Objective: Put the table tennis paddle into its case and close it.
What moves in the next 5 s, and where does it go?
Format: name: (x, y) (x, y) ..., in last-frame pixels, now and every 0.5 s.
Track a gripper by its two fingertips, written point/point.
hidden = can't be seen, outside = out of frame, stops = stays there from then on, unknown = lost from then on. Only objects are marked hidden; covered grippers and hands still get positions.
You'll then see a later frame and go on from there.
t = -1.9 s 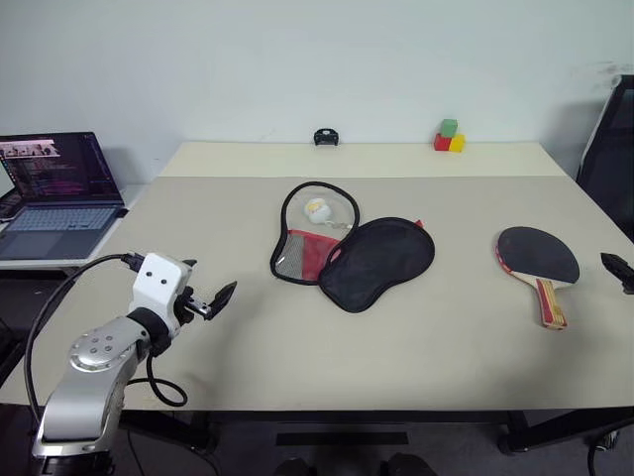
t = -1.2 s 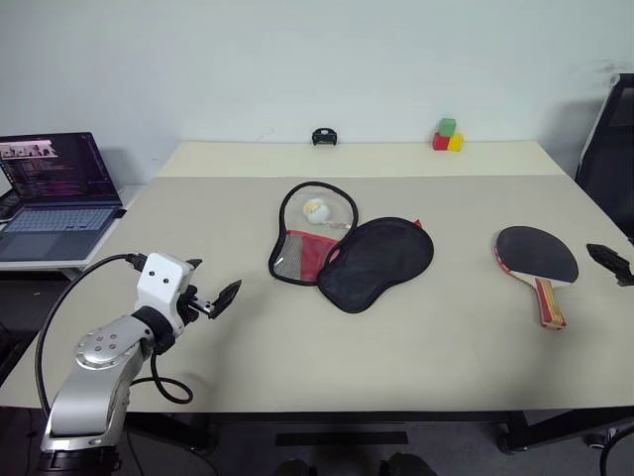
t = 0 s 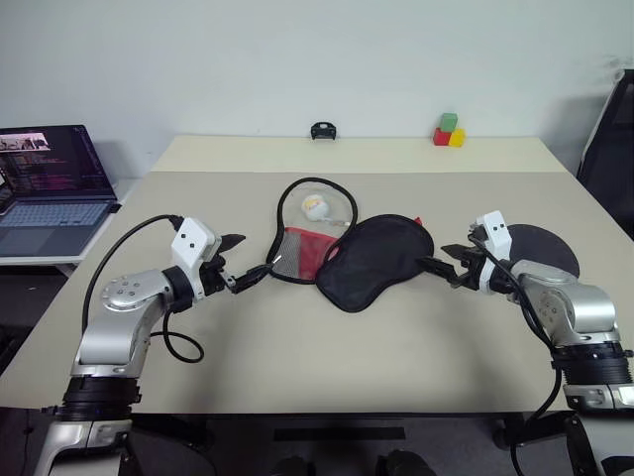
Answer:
black and red paddle case: (348, 249) (348, 249) (346, 247) (348, 245) (351, 249) (375, 259) (383, 255) (387, 245) (389, 247) stops
white plush zipper charm: (315, 207) (315, 207) (315, 207) (315, 207) (317, 208) (331, 216) (333, 218) stops
left gripper: (247, 237)/(274, 264) (246, 245)/(270, 275) (251, 241)/(276, 272) (253, 242)/(278, 272) (269, 249)/(292, 282) (286, 253)/(309, 286) (306, 251)/(328, 285) (308, 248)/(331, 282) (310, 246)/(332, 280) (313, 243)/(336, 277) (322, 238)/(344, 274)
right gripper: (414, 260)/(440, 247) (406, 277)/(430, 264) (394, 267)/(403, 266) (365, 269)/(371, 272) (374, 281)/(379, 282) (408, 288)/(413, 290) (427, 276)/(432, 278) (435, 261)/(440, 263) (442, 254)/(447, 256) (451, 239)/(457, 240) (477, 242)/(487, 237)

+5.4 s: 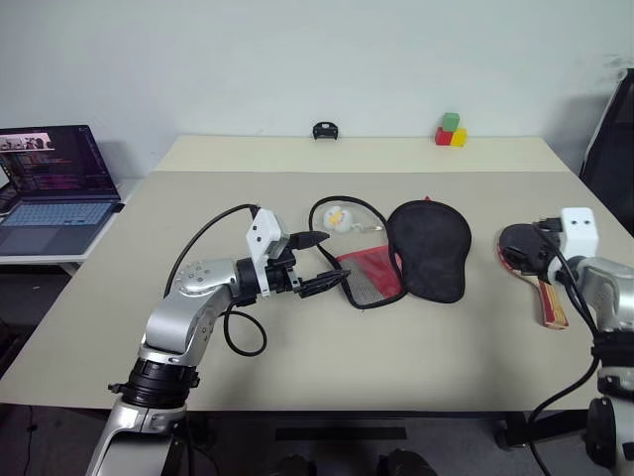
table tennis paddle: (539, 265) (535, 263) (530, 262) (522, 255) (503, 213) (464, 191) (425, 220) (427, 231) (427, 237) stops
left gripper: (330, 235)/(352, 272) (340, 238)/(358, 276) (343, 238)/(360, 278) (339, 238)/(356, 278) (326, 240)/(344, 278) (316, 241)/(335, 278) (315, 241)/(335, 278) (314, 242)/(334, 278) (314, 241)/(334, 277) (301, 239)/(324, 271) (280, 238)/(306, 261)
right gripper: (501, 249)/(516, 237) (514, 274)/(545, 264) (509, 290)/(545, 281) (509, 283)/(533, 277) (497, 248)/(518, 243) (467, 230)/(484, 227) (432, 254)/(447, 251) (431, 264)/(447, 260) (424, 260)/(447, 254) (420, 243)/(454, 235) (425, 242)/(455, 226)

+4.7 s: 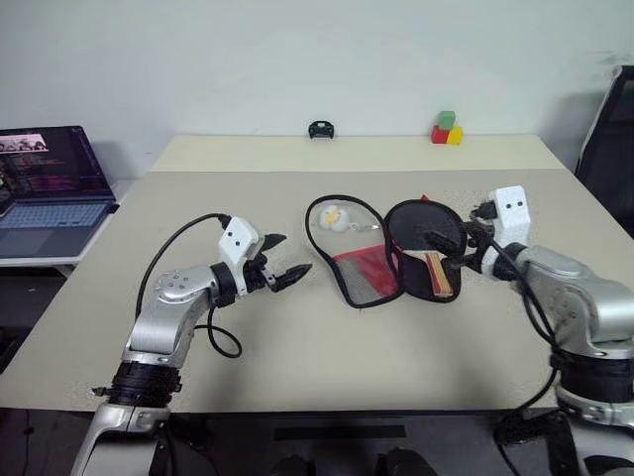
table tennis paddle: (427, 239) (427, 239) (427, 239) (427, 239) (427, 239) (427, 239) (426, 239) (422, 238) (409, 244) (353, 274) (353, 302)
black and red paddle case: (388, 251) (388, 251) (390, 251) (425, 236) (427, 248) (427, 248) (426, 248) (421, 247) (407, 251) (350, 281) (351, 314)
white plush zipper charm: (335, 218) (338, 218) (338, 218) (338, 218) (338, 218) (338, 218) (337, 218) (332, 219) (329, 220) (314, 222) (303, 241)
left gripper: (287, 237)/(313, 264) (274, 239)/(301, 260) (308, 245)/(334, 264) (388, 208)/(414, 235) (400, 209)/(426, 234) (343, 219)/(364, 252) (326, 215)/(350, 247) (323, 215)/(348, 246) (312, 229)/(334, 261) (291, 285)/(305, 321) (295, 311)/(307, 353)
right gripper: (424, 234)/(461, 224) (426, 248)/(452, 227) (424, 250)/(449, 228) (436, 250)/(462, 229) (447, 254)/(477, 237) (442, 251)/(471, 243) (441, 260)/(470, 255) (432, 261)/(454, 257) (419, 265)/(426, 266) (364, 293)/(369, 295) (366, 329)/(371, 331)

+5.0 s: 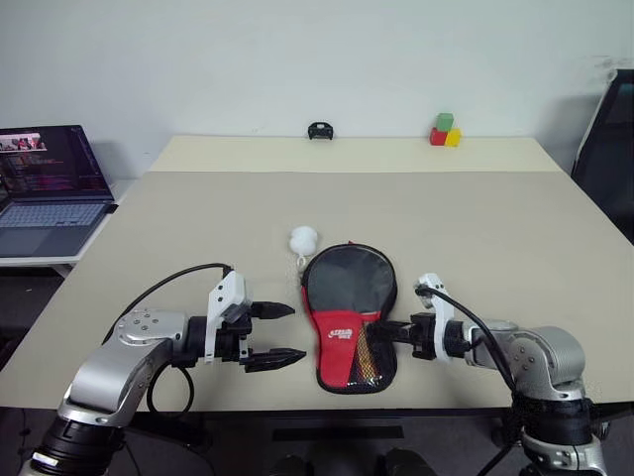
table tennis paddle: (353, 302) (355, 313) (356, 314) stops
black and red paddle case: (351, 314) (354, 325) (355, 326) stops
white plush zipper charm: (303, 241) (298, 247) (299, 248) (299, 248) (299, 248) (299, 248) (299, 248) (299, 248) (308, 247) (317, 246) (333, 238)
left gripper: (295, 311)/(307, 353) (297, 311)/(308, 353) (298, 310)/(309, 351) (297, 302)/(310, 342) (277, 258)/(302, 287) (263, 243)/(292, 268) (276, 222)/(307, 240) (292, 237)/(322, 250) (303, 242)/(325, 252) (311, 243)/(326, 250) (329, 235)/(341, 241)
right gripper: (366, 329)/(371, 331) (371, 339)/(376, 341) (374, 340)/(383, 340) (379, 334)/(398, 324) (350, 305)/(371, 279) (342, 316)/(361, 288) (339, 309)/(360, 284) (336, 311)/(358, 285) (337, 312)/(359, 285) (339, 312)/(361, 285) (341, 314)/(365, 287)

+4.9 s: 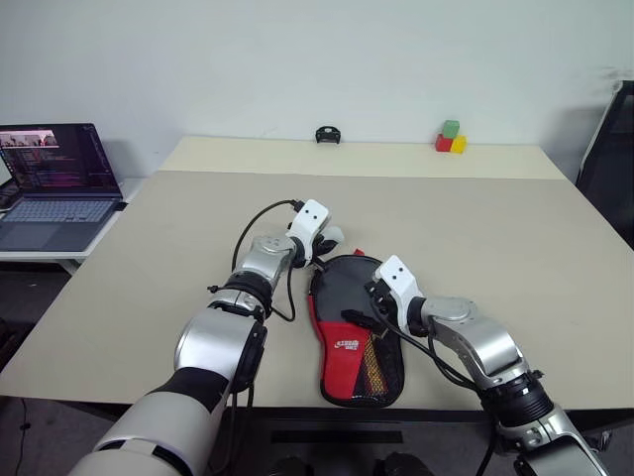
white plush zipper charm: (330, 239) (345, 235) hidden hidden hidden (366, 241) stops
left gripper: (326, 236)/(338, 242) (342, 232)/(353, 237) (357, 227)/(368, 232) (371, 229)/(381, 234) (381, 235)/(392, 240) (360, 210)/(381, 240) (354, 190)/(383, 204) (346, 228)/(360, 262) (366, 267)/(374, 305) (377, 282)/(384, 321) (379, 284)/(386, 324)
right gripper: (341, 313)/(364, 286) (344, 317)/(370, 292) (346, 320)/(374, 297) (346, 324)/(375, 302) (343, 328)/(373, 306) (335, 328)/(363, 306) (341, 325)/(368, 305) (369, 306)/(394, 291) (402, 306)/(428, 292) (407, 305)/(434, 291) (386, 233)/(412, 227)

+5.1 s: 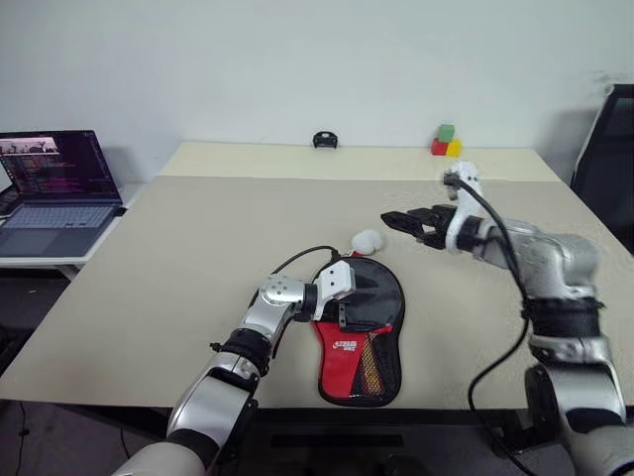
table tennis paddle: (359, 316) (358, 317) (353, 318) (351, 318) (354, 318) (357, 319) (363, 320) (372, 322) (380, 324) (387, 325) (391, 326)
black and red paddle case: (358, 328) (357, 329) (352, 330) (350, 330) (354, 330) (356, 331) (362, 332) (371, 334) (379, 336) (385, 338) (389, 339)
white plush zipper charm: (367, 242) (364, 242) (361, 240) (365, 238) (387, 236) (409, 249) (433, 289) (455, 341) (455, 392) (446, 435) (427, 472)
left gripper: (379, 285)/(386, 324) (376, 287)/(384, 326) (373, 288)/(381, 327) (370, 288)/(378, 326) (373, 288)/(381, 327) (374, 288)/(382, 328) (378, 288)/(385, 330) (388, 290)/(394, 333) (397, 293)/(403, 336) (408, 295)/(413, 338) (421, 297)/(425, 339)
right gripper: (380, 215)/(406, 211) (357, 223)/(385, 219) (343, 238)/(369, 229) (355, 243)/(370, 234) (376, 240)/(390, 231) (402, 253)/(414, 243) (432, 292)/(444, 280) (452, 342)/(465, 331) (452, 394)/(465, 381) (446, 442)/(460, 429) (434, 474)/(448, 470)

